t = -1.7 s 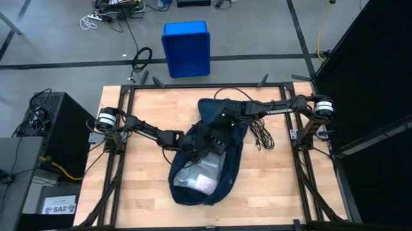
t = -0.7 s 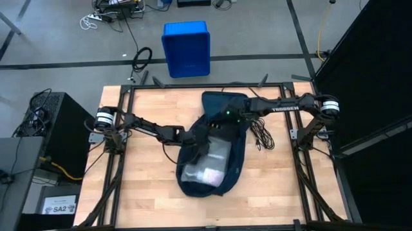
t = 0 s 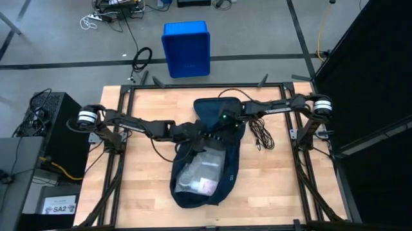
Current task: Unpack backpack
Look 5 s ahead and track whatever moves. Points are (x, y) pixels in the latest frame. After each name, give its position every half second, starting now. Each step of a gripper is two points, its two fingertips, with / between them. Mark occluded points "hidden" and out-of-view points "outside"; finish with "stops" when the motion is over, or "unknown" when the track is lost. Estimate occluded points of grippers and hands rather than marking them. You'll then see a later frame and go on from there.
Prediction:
dark blue backpack: (208, 153) (205, 155) (203, 157) (200, 160) (199, 158) (199, 157) stops
black box with colored markings: (214, 141) (211, 145) (208, 149) (206, 151) (207, 145) (207, 143) stops
translucent plastic package: (202, 167) (199, 170) (196, 173) (192, 176) (193, 173) (193, 171) stops
robot's left gripper: (210, 141)/(207, 150) (207, 142)/(203, 150) (208, 143)/(204, 151) (208, 142)/(204, 150) (209, 136)/(206, 144) (203, 134)/(200, 142) (197, 147)/(193, 155) (188, 136)/(186, 144) (193, 134)/(190, 143) (193, 137)/(192, 142) (191, 140)/(191, 140)
robot's right gripper: (228, 131)/(228, 131) (222, 138)/(222, 138) (215, 143)/(215, 143) (214, 146)/(214, 146) (207, 150)/(207, 150) (212, 147)/(212, 147) (217, 145)/(217, 145) stops

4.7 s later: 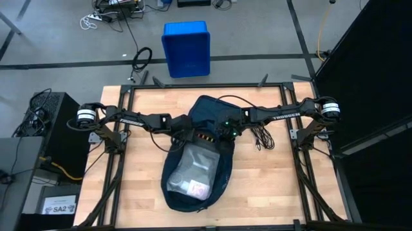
robot's left gripper: (193, 138)/(192, 140) (191, 139)/(191, 139) (191, 142)/(191, 142) (192, 135)/(191, 139) (193, 136)/(191, 142) (193, 138)/(191, 142) (193, 144)/(193, 144) (196, 148)/(196, 148) (197, 148)/(197, 148) (200, 147)/(200, 147) (201, 147)/(201, 147)
robot's right gripper: (215, 146)/(215, 146) (215, 146)/(215, 145) (215, 145)/(215, 144) (214, 145)/(214, 145) (214, 145)/(214, 144) (214, 145)/(214, 144) (214, 145)/(214, 144) (210, 148)/(210, 147) (208, 146)/(208, 146) (207, 156)/(208, 153) (203, 158)/(211, 147)

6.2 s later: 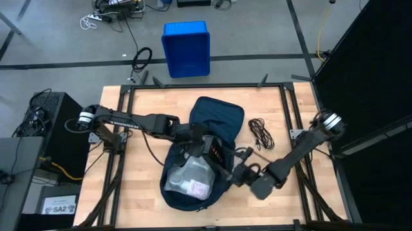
black box with colored markings: (214, 153) (212, 158) (211, 164) (209, 169) (211, 163) (209, 166) (205, 167) (199, 160) (200, 140) (222, 117) (236, 119)
translucent plastic package: (193, 169) (193, 169) (193, 169) (193, 169) (193, 169) (193, 169) (192, 168) (190, 163) stops
robot's left gripper: (203, 151)/(203, 151) (203, 158)/(203, 158) (203, 157)/(203, 157) (203, 156)/(203, 156) (203, 156)/(203, 156) (204, 151)/(204, 151) (205, 145)/(205, 145) (203, 134)/(202, 137) (195, 125)/(193, 132) (192, 136)/(191, 143) (194, 138)/(194, 144)
robot's right gripper: (215, 161)/(223, 149) (225, 156)/(226, 145) (220, 156)/(216, 147) (217, 164)/(210, 157) (215, 155)/(209, 147) (216, 159)/(209, 152) (212, 161)/(208, 157) (207, 155)/(204, 149) (203, 141)/(201, 135) (219, 119)/(223, 113) (237, 126)/(243, 121)

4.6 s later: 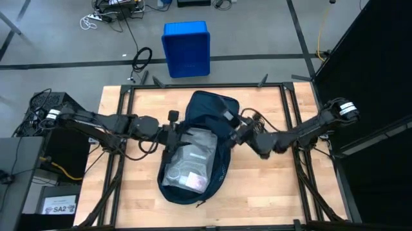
black box with colored markings: (228, 113) (238, 120) (243, 123) (243, 125) stops
coiled black cable: (261, 134) (261, 134) (261, 134) (261, 134) (261, 135) (260, 151) (245, 177) (236, 187) (249, 179) (266, 159) (272, 150)
robot's right gripper: (227, 119)/(232, 114) (238, 126)/(244, 121) (243, 127)/(248, 123) (245, 136)/(250, 132) (246, 140)/(256, 134) (245, 170)/(251, 161) (230, 182)/(230, 175) (233, 189)/(233, 187) (253, 191)/(253, 191) (277, 155)/(277, 155) (257, 132)/(257, 131)

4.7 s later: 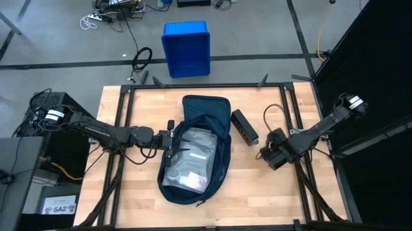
dark blue backpack: (196, 150) (196, 150) (196, 150) (196, 147) (195, 145) (196, 141) (198, 137) (198, 137) (197, 137) (196, 136) (194, 134)
translucent plastic package: (190, 160) (190, 160) (190, 160) (188, 158) (187, 155) (191, 150) (197, 144) (197, 144) (198, 143) (197, 139) (196, 136)
robot's left gripper: (191, 142)/(190, 148) (191, 142)/(190, 148) (187, 141)/(187, 147) (173, 134)/(173, 140) stops
robot's right gripper: (274, 144)/(274, 144) (231, 139)/(231, 139) (196, 158)/(196, 151) (197, 166)/(198, 153) (196, 154)/(197, 151) (192, 137)/(192, 137) (195, 128)/(195, 128) (185, 163)/(184, 152) (186, 163)/(187, 148) (188, 155)/(188, 154) (186, 143)/(186, 143)

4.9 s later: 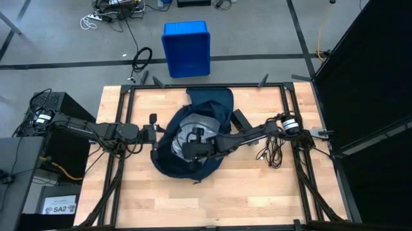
robot's left gripper: (175, 133)/(175, 139) (174, 130)/(175, 135) (175, 132)/(175, 138) (176, 127)/(177, 136) (181, 129)/(182, 141) (176, 141)/(175, 154) (180, 143)/(181, 154) (182, 143)/(182, 143) (184, 123)/(184, 123) (178, 138)/(178, 138) (178, 141)/(178, 151)
robot's right gripper: (186, 146)/(186, 146) (187, 129)/(187, 129) (186, 119)/(186, 119) (184, 123)/(184, 123) (185, 140)/(186, 139) (189, 155)/(190, 142) (190, 154)/(191, 141) (189, 153)/(190, 143) (191, 151)/(192, 140) (197, 152)/(197, 142) (192, 154)/(194, 141)

